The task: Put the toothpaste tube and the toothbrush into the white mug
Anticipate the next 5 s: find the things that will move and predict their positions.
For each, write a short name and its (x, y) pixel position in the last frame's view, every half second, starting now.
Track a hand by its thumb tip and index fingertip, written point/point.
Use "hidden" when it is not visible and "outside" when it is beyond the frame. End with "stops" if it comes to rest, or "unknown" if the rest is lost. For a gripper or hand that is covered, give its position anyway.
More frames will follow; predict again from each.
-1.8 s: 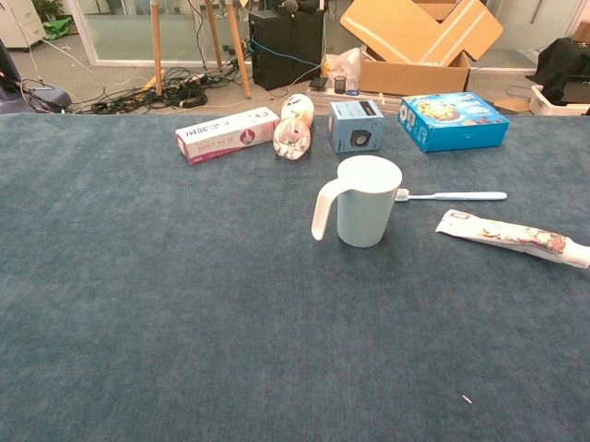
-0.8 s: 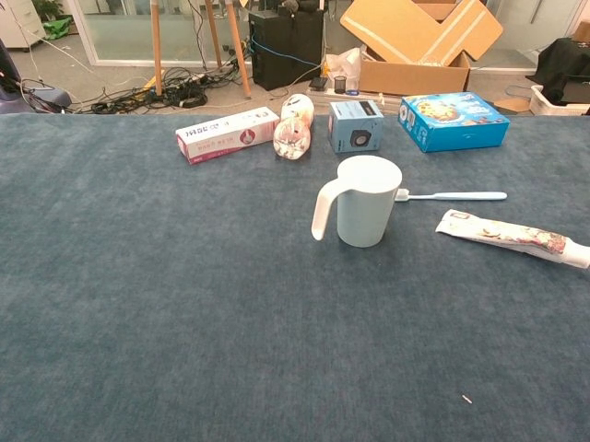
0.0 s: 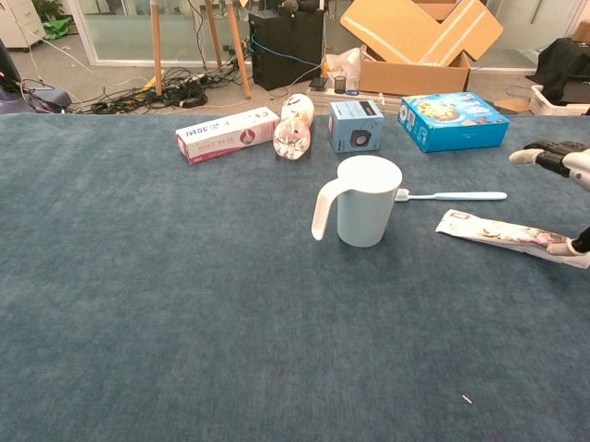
white toothpaste tube: (513, 238) (513, 223) (514, 213) (514, 211) (514, 211) (514, 211) (515, 211) (510, 208) (515, 184) (523, 138) (490, 78)
five-fingered robot hand: (549, 249)/(511, 158) (555, 235)/(523, 150) (556, 225)/(529, 142) (541, 220)/(517, 152) (525, 218)/(514, 187) (530, 222)/(524, 200) (529, 221)/(526, 203) (524, 214)/(521, 198) (532, 180)/(529, 165) (534, 133)/(529, 117) (512, 63)/(504, 46)

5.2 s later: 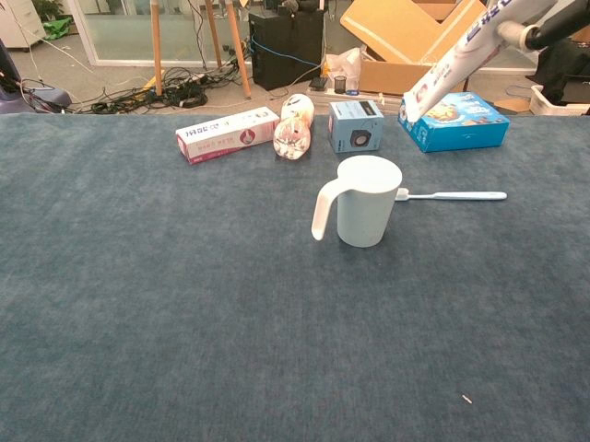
white toothpaste tube: (473, 50) (444, 74) (423, 112) (405, 138) (389, 164) (381, 169) stops
five-fingered robot hand: (501, 29)/(491, 12) (460, 63)/(452, 46) (431, 109)/(423, 92) (413, 131)/(407, 114) (400, 155)/(395, 140) (382, 166)/(377, 153) (380, 159)/(362, 116) (413, 116)/(391, 65) (470, 84)/(453, 45) (486, 118)/(475, 96) (463, 159)/(456, 144)

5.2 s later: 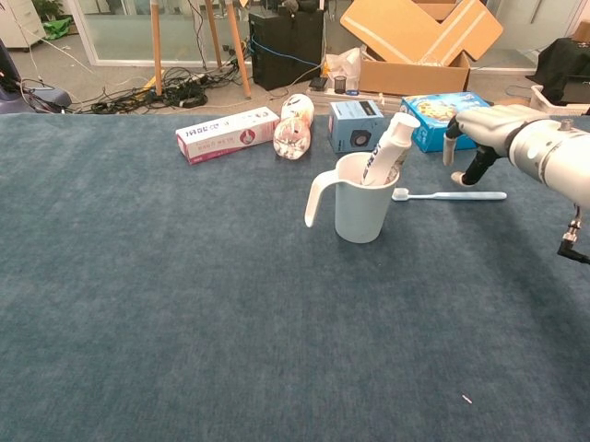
light blue toothbrush: (450, 196) (450, 196) (450, 196) (450, 196) (450, 196) (449, 197) (455, 171) (467, 140) (456, 94) (421, 42) (375, 39)
five-fingered robot hand: (454, 176)/(448, 164) (450, 190)/(446, 183) (448, 196)/(444, 189) (442, 201)/(441, 191) (439, 201)/(439, 192) (439, 202)/(439, 193) (447, 174)/(449, 165) (460, 146)/(463, 134) (448, 99)/(452, 88) (415, 45)/(419, 31) (368, 41)/(372, 28)

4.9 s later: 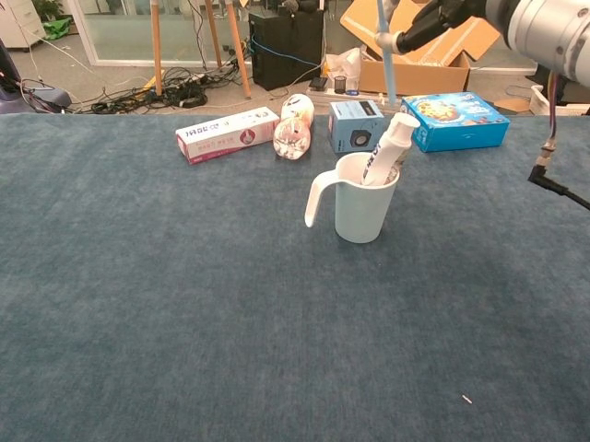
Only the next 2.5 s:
light blue toothbrush: (384, 36) (349, 57) (339, 85) (339, 113) (349, 138) (346, 164)
five-fingered robot hand: (378, 39)/(382, 25) (343, 59)/(346, 46) (333, 89)/(336, 74) (334, 116)/(335, 104) (349, 129)/(343, 115) (360, 120)/(345, 87)

